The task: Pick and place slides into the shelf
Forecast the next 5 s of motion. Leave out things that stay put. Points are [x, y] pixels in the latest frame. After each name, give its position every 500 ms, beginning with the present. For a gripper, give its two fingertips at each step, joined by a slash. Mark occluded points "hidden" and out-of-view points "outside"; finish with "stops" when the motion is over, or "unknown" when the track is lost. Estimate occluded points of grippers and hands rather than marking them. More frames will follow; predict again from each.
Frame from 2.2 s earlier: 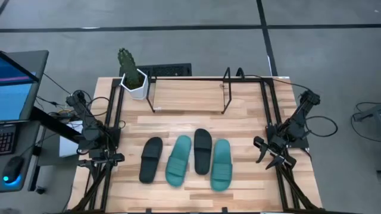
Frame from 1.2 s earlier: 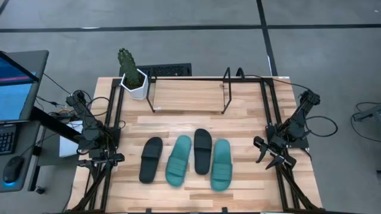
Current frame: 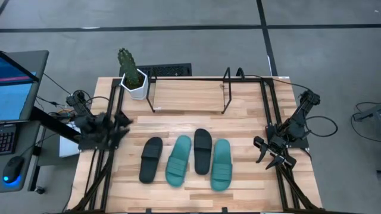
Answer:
robot's left gripper: [134, 122]/[131, 129] [132, 108]/[133, 109] [134, 111]/[134, 115] [133, 134]/[125, 137] [131, 112]/[128, 121] [138, 142]/[136, 149] [140, 163]/[139, 172] [140, 170]/[139, 179] [143, 174]/[140, 183] [147, 178]/[143, 186] [146, 176]/[143, 184]

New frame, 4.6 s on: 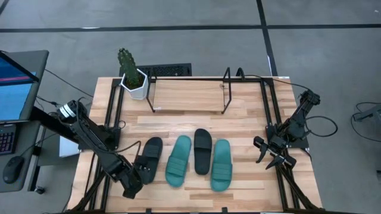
black slide sandal: [151, 160] [151, 160] [151, 160] [150, 160] [150, 160] [149, 160] [149, 159] [149, 159] [155, 148] [168, 124] [173, 102]
robot's left gripper: [146, 177]/[143, 186] [146, 176]/[143, 184] [147, 174]/[145, 182] [148, 174]/[146, 182] [147, 178]/[147, 180] [147, 181]/[147, 181] [147, 179]/[147, 179] [148, 176]/[148, 176] [153, 170]/[153, 170] [166, 142]/[166, 142] [173, 121]/[173, 121]

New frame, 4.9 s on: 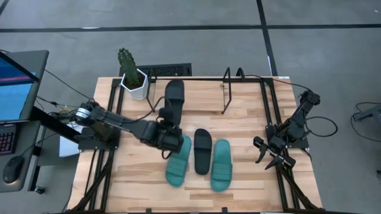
black slide sandal: [173, 103] [171, 96] [167, 94] [167, 93] [166, 92] [163, 92] [161, 93] stops
robot's left gripper: [171, 124]/[171, 124] [172, 115]/[172, 115] [166, 112]/[166, 112] [169, 107]/[169, 107] [164, 110]/[164, 110] [162, 108]/[162, 108] [162, 107]/[162, 108] [162, 109]/[162, 110] [161, 108]/[161, 109] [160, 108]/[160, 110] [159, 105]/[159, 110]

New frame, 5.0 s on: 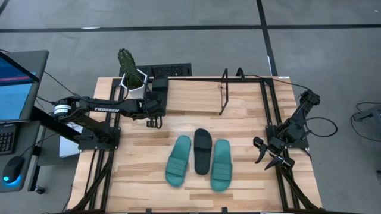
robot's left gripper: [159, 105]/[159, 110] [160, 106]/[159, 114] [158, 109]/[157, 118] [164, 109]/[164, 117] [171, 136]/[172, 146] [189, 150]/[190, 158] [207, 160]/[208, 170] [206, 163]/[205, 173] [206, 163]/[205, 174] [205, 168]/[203, 178] [201, 170]/[199, 179]

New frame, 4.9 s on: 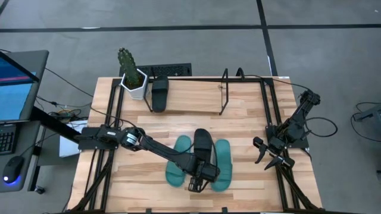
black slide sandal: [202, 152] [202, 152] [202, 152] [202, 152] [202, 152] [198, 151] [195, 149] [194, 139] [195, 121] [187, 102] [181, 96]
robot's left gripper: [201, 170]/[200, 179] [202, 168]/[200, 177] [201, 167]/[201, 175] [201, 171]/[201, 172] [200, 172]/[200, 172] [195, 171]/[195, 171] [193, 169]/[193, 169] [190, 161]/[190, 161] [193, 146]/[193, 146] [183, 121]/[183, 121] [181, 118]/[181, 118]

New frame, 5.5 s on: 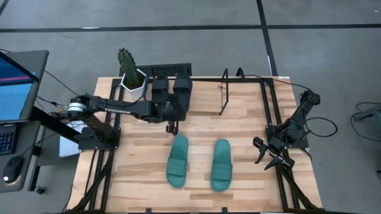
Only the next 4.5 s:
black slide sandal: [181, 95] [175, 82] [174, 84] [174, 86] [174, 88] [174, 92] [173, 93] stops
robot's left gripper: [181, 111]/[181, 112] [178, 97]/[178, 97] [175, 101]/[175, 101] [176, 100]/[176, 100] [175, 105]/[175, 105] [173, 108]/[173, 108] [172, 109]/[172, 109] [172, 110]/[172, 111] stops

